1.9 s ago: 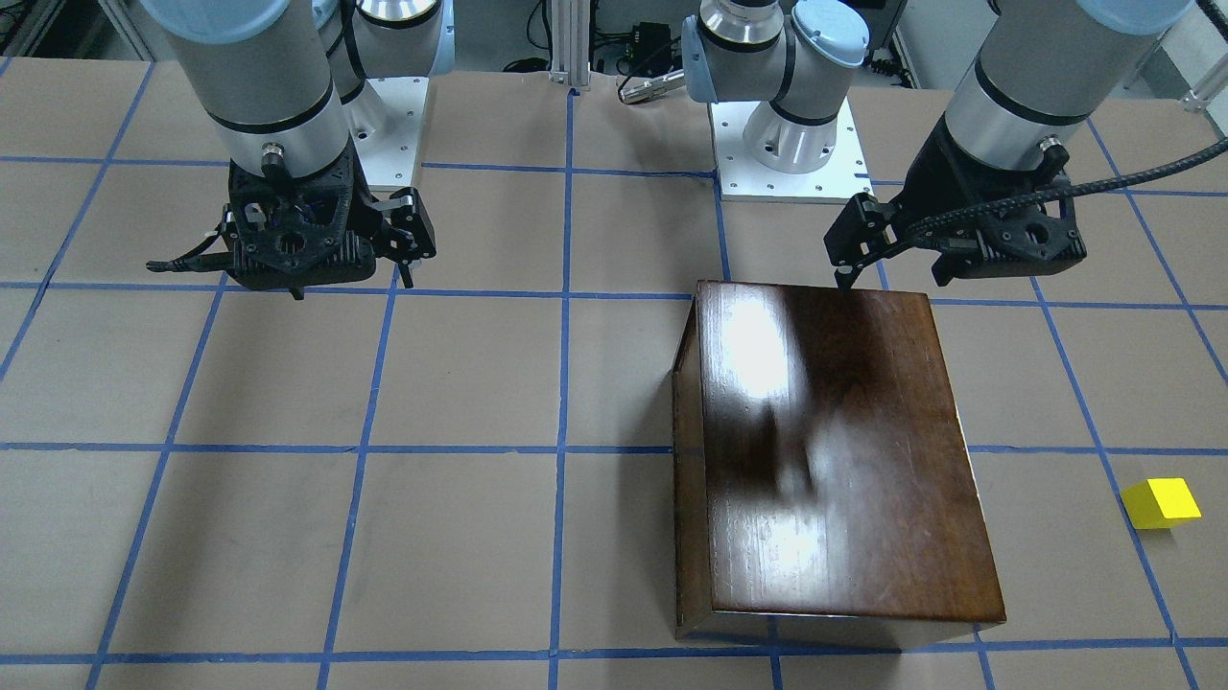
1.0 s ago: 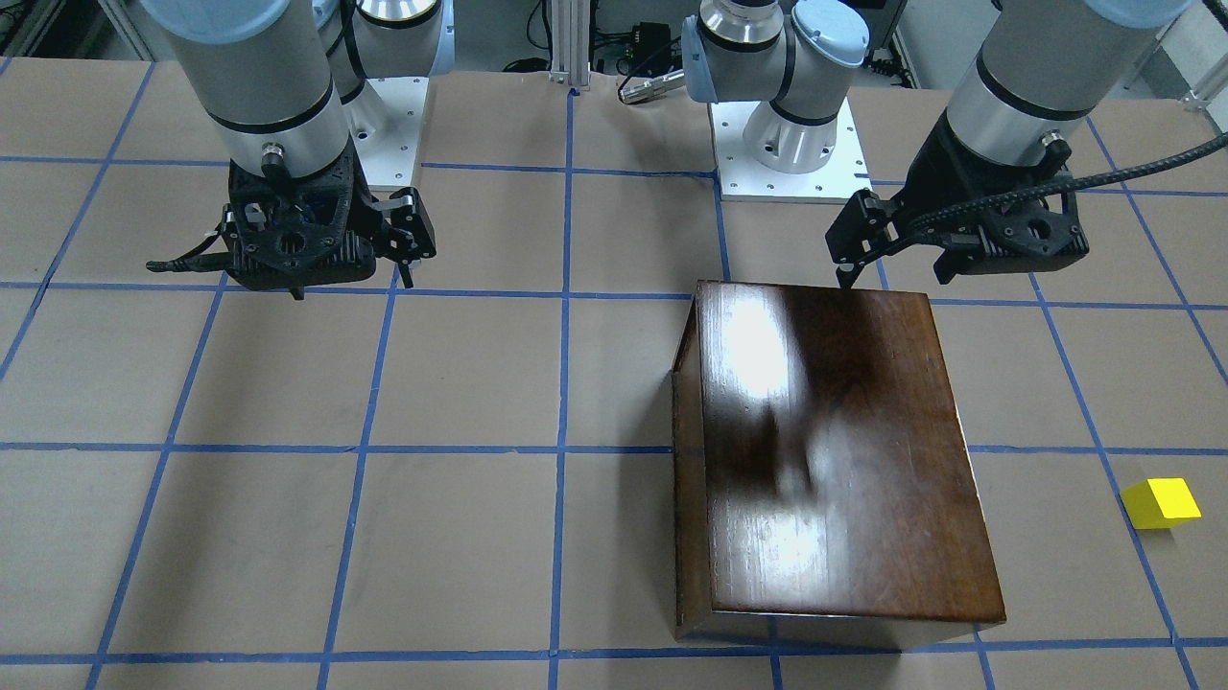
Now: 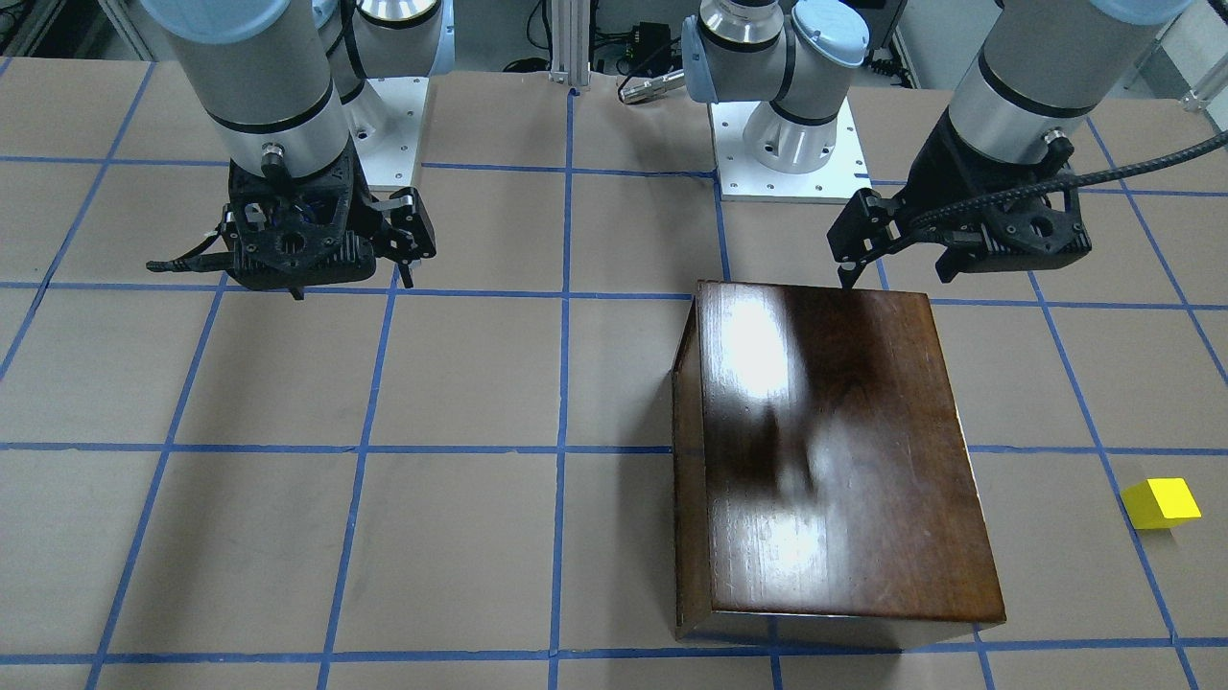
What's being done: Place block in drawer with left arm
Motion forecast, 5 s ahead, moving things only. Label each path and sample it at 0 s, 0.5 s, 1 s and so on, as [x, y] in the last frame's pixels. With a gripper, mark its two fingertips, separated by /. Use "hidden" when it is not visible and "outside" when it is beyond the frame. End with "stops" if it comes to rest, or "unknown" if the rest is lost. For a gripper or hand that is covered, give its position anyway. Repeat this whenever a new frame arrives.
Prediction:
light wooden drawer with dark front: hidden hidden hidden hidden hidden hidden hidden hidden [954, 460] [1012, 457] [1021, 456]
robot's left gripper: [936, 277]/[847, 281] [1022, 293]/[934, 297] [1107, 380]/[1026, 377] [1065, 446]/[993, 430] [1020, 456]/[956, 441] [998, 464]/[939, 450] [992, 470]/[934, 456] [1010, 470]/[954, 458] [1066, 462]/[1012, 456] [1100, 451]/[1049, 449] [1111, 448]/[1061, 446]

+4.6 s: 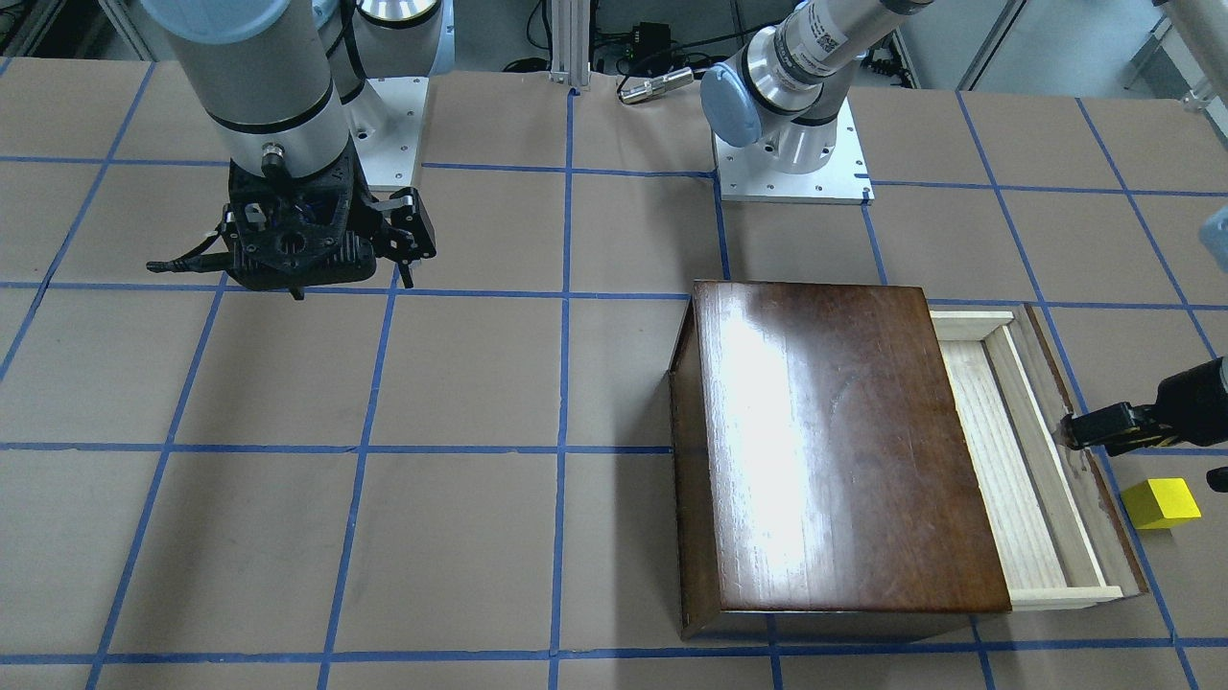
robot's left gripper: [1102, 450]/[1052, 448] [1112, 447]/[1061, 446] [1117, 442]/[1066, 441] [1160, 385]/[1098, 380] [1117, 297]/[1041, 291] [991, 288]/[903, 289] [894, 290]/[800, 289] [961, 305]/[865, 296] [1125, 340]/[1032, 309] [1210, 390]/[1130, 337] outside/[1175, 404]

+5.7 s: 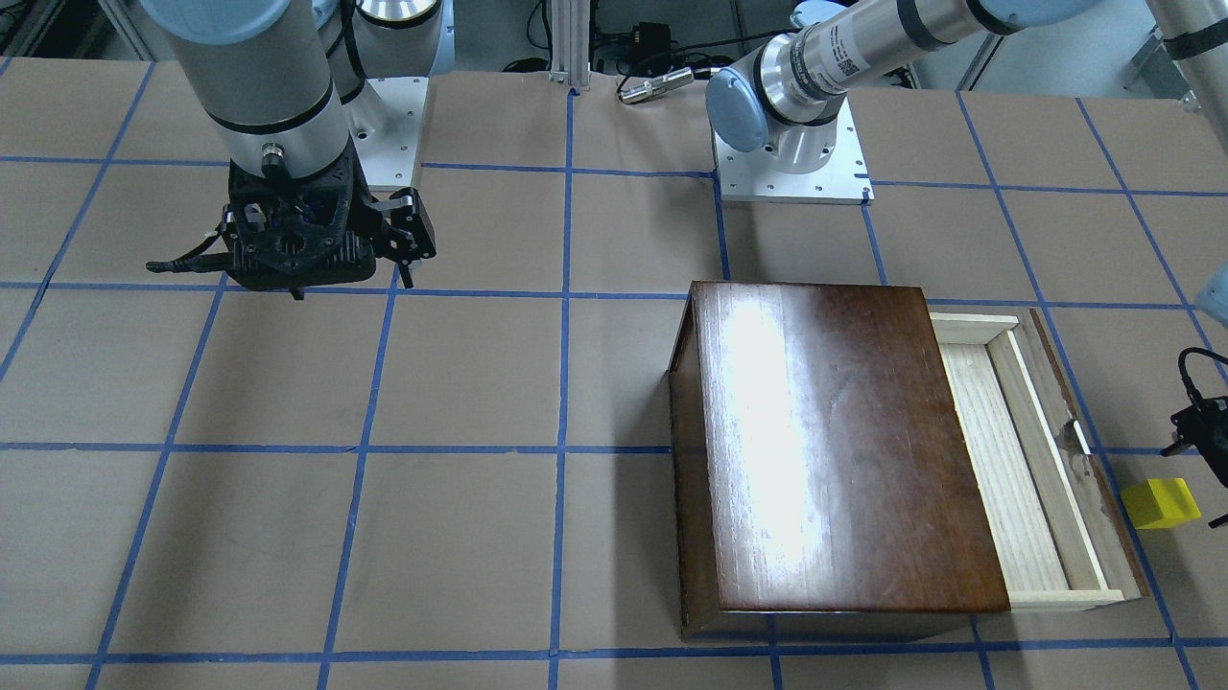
yellow block: [1161, 502] [1159, 502] [1158, 502] [1172, 495] [1139, 462] [1104, 428] [1069, 415] [1032, 425] [995, 435] stops
robot's left gripper: [1211, 524]/[1167, 459] [1181, 535]/[1144, 471] [1169, 537]/[1138, 485] [1183, 516]/[1159, 478] [1205, 445]/[1177, 403] [1128, 433]/[1103, 388] [1017, 454]/[1003, 410] [989, 458]/[976, 415] [1018, 435]/[990, 359] [1040, 329]/[987, 255] [1002, 299]/[920, 247]

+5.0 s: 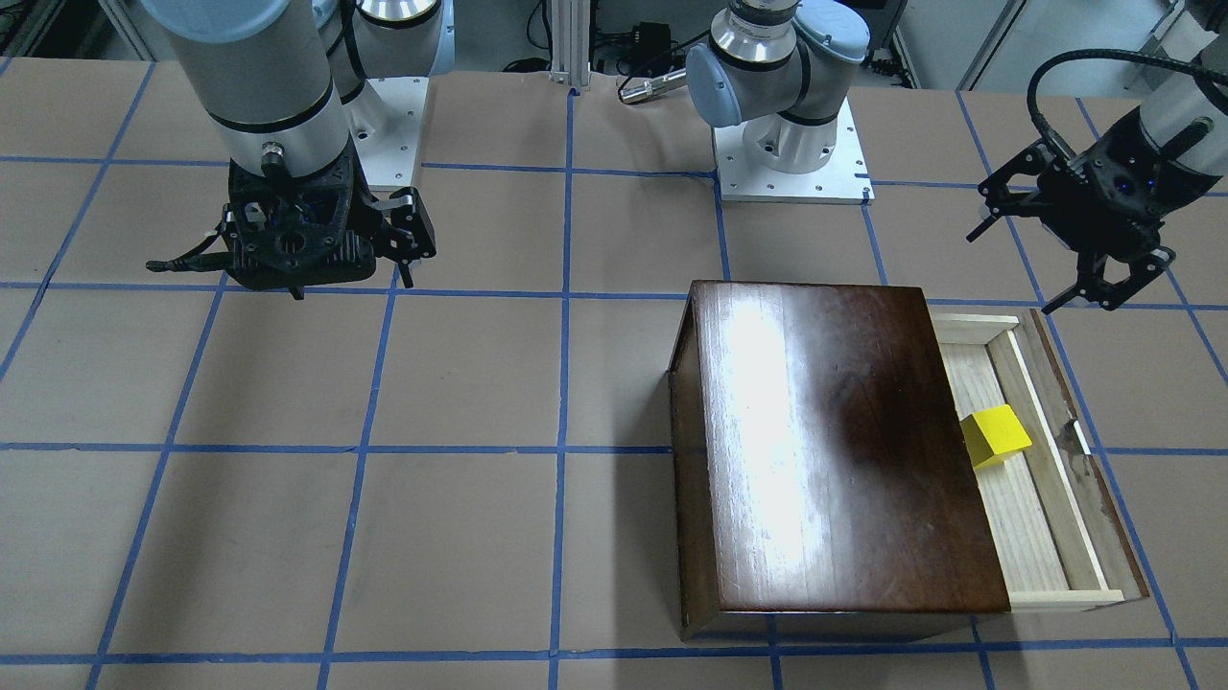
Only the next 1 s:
robot's left gripper: [1006, 299]/[926, 246] [908, 282]/[816, 262] [880, 271]/[788, 270]

